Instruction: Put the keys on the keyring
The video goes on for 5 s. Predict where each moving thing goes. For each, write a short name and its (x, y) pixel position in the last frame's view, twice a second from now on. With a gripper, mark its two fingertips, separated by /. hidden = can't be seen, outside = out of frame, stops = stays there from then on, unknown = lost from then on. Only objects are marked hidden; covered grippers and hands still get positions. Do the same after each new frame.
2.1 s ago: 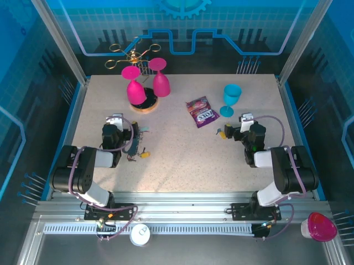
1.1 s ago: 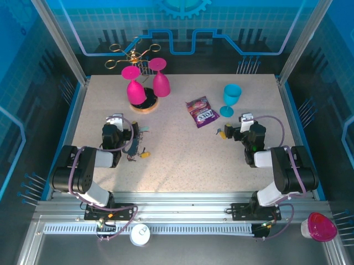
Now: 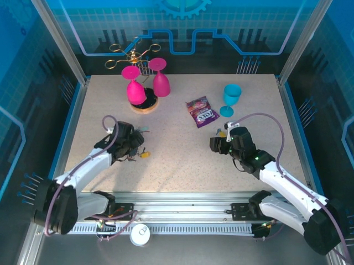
metal keyring holder with tagged keys: (134, 144) (134, 144) (134, 144) (134, 145) (134, 145) (142, 148) (144, 148) (144, 148) (144, 148) (145, 148) (151, 150)
robot's left gripper: (127, 147)/(139, 139) (136, 135)/(145, 132) (144, 139)/(151, 138) (139, 136)/(150, 134) (134, 140)/(146, 138) (148, 147)/(160, 146) (125, 137)/(136, 131) (112, 151)/(119, 142) (110, 154)/(117, 145) (110, 155)/(117, 146) (115, 145)/(124, 138)
robot's right gripper: (213, 139)/(226, 138) (215, 139)/(228, 138) (216, 138)/(230, 138) (216, 139)/(230, 139) (215, 141)/(229, 140) (215, 140)/(229, 139) (179, 145)/(185, 139) (149, 150)/(153, 145) (151, 152)/(153, 148) (153, 150)/(153, 150) (157, 149)/(157, 148)

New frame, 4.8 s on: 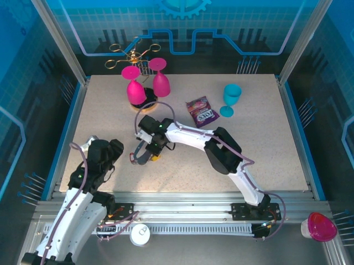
metal keyring holder with tagged keys: (145, 149) (159, 151) (166, 148) (168, 146) (168, 145) (167, 146) (168, 146) (166, 147) (168, 144) (175, 141) (175, 140)
robot's left gripper: (110, 153)/(118, 144) (130, 133)/(139, 132) (162, 139)/(169, 148) (165, 139)/(171, 149) (167, 140)/(172, 147) (170, 141)/(173, 145) (170, 142)/(173, 147) (170, 143)/(172, 147) (171, 144)/(171, 144) (174, 142)/(174, 142) (174, 141)/(174, 141)
robot's right gripper: (154, 150)/(154, 150) (166, 142)/(166, 142) (174, 138)/(174, 138) (176, 136)/(176, 136) (176, 137)/(176, 137) (174, 138)/(175, 138) (174, 138)/(174, 138) (173, 138)/(174, 137) (173, 136)/(179, 130) (184, 156)/(186, 152) (182, 147)/(185, 142)

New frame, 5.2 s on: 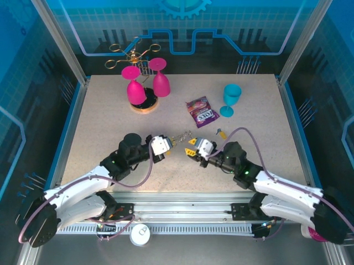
metal keyring holder with tagged keys: (175, 140) (170, 139) (167, 143) (164, 147) (166, 147) (167, 147) (168, 147) (168, 146) (173, 147) (178, 149) (178, 151)
robot's left gripper: (173, 141)/(174, 142) (167, 141)/(167, 141) (166, 132)/(166, 133) (165, 145)/(165, 146) (167, 147)/(167, 147) (166, 149)/(166, 149) (166, 150)/(166, 150) (165, 148)/(167, 150) (160, 144)/(164, 153) (170, 152)/(170, 152) (175, 150)/(176, 155)
robot's right gripper: (186, 148)/(189, 142) (195, 138)/(198, 130) (192, 152)/(195, 144) (178, 148)/(180, 141) (171, 146)/(172, 141) (172, 145)/(172, 141) (170, 146)/(170, 143) (170, 143)/(170, 143) (179, 134)/(179, 134) (180, 142)/(180, 142) (181, 146)/(181, 145)

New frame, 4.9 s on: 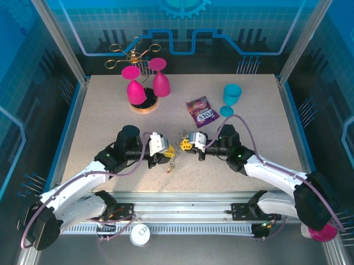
metal keyring holder with tagged keys: (178, 151) (179, 153) (178, 155) (179, 158) (181, 160) (180, 158) (179, 155) (180, 156) (178, 154) (174, 151) (171, 149)
robot's left gripper: (174, 151)/(175, 155) (176, 147)/(178, 155) (179, 149)/(179, 154) (178, 153)/(178, 153) (178, 154)/(178, 154) (178, 152)/(178, 152) (178, 151)/(178, 152) (178, 150)/(178, 150) (179, 150)/(179, 150) (177, 148)/(177, 149) (169, 140)/(169, 140)
robot's right gripper: (181, 145)/(181, 145) (181, 149)/(181, 148) (180, 150)/(180, 149) (181, 152)/(181, 151) (180, 154)/(180, 151) (181, 151)/(181, 151) (193, 149)/(196, 143) (209, 141)/(212, 139) (216, 140)/(221, 140) (219, 141)/(224, 141) (217, 130)/(223, 129)

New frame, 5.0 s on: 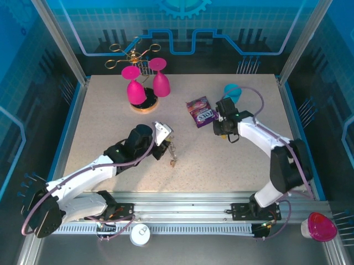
metal keyring holder with tagged keys: (171, 149) (171, 150) (171, 150) (171, 150) (173, 149) (175, 149) (181, 155) (181, 156) (180, 152) (180, 149) (179, 148)
key with yellow tag: (221, 134) (221, 134) (221, 134) (221, 134) (214, 138) (195, 147) (188, 153) (183, 153) (183, 149) (183, 146) (183, 145)
robot's left gripper: (169, 140)/(169, 140) (169, 143)/(169, 143) (169, 143)/(169, 143) (169, 144)/(169, 144) (168, 143)/(168, 143) (173, 143)/(173, 143) (179, 150)/(179, 150) (180, 151)/(180, 151) (180, 149)/(180, 149) (180, 145)/(180, 145) (179, 144)/(179, 144)
robot's right gripper: (217, 129)/(223, 129) (220, 130)/(223, 129) (221, 130)/(223, 130) (220, 130)/(221, 130) (216, 129)/(216, 129) (196, 146)/(196, 146) (188, 153)/(188, 152) (184, 153)/(184, 153) (185, 148)/(185, 148) (184, 145)/(184, 145) (184, 144)/(184, 143)

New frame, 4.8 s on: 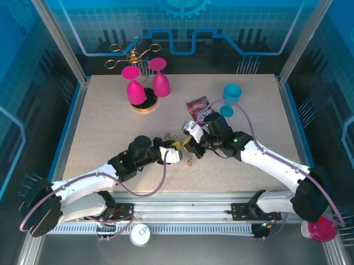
key with yellow tag: (183, 146) (184, 144) (183, 143) (182, 142) (182, 139) (193, 147) (194, 146) (189, 146) (182, 147) (180, 146) (179, 147)
robot's right gripper: (184, 145)/(184, 144) (184, 143)/(185, 143) (184, 142)/(184, 142) (182, 141)/(183, 140) (181, 138)/(182, 137) (195, 142)/(195, 142) (195, 147)/(198, 142) (184, 146)/(184, 141) (181, 149)/(180, 144) stops

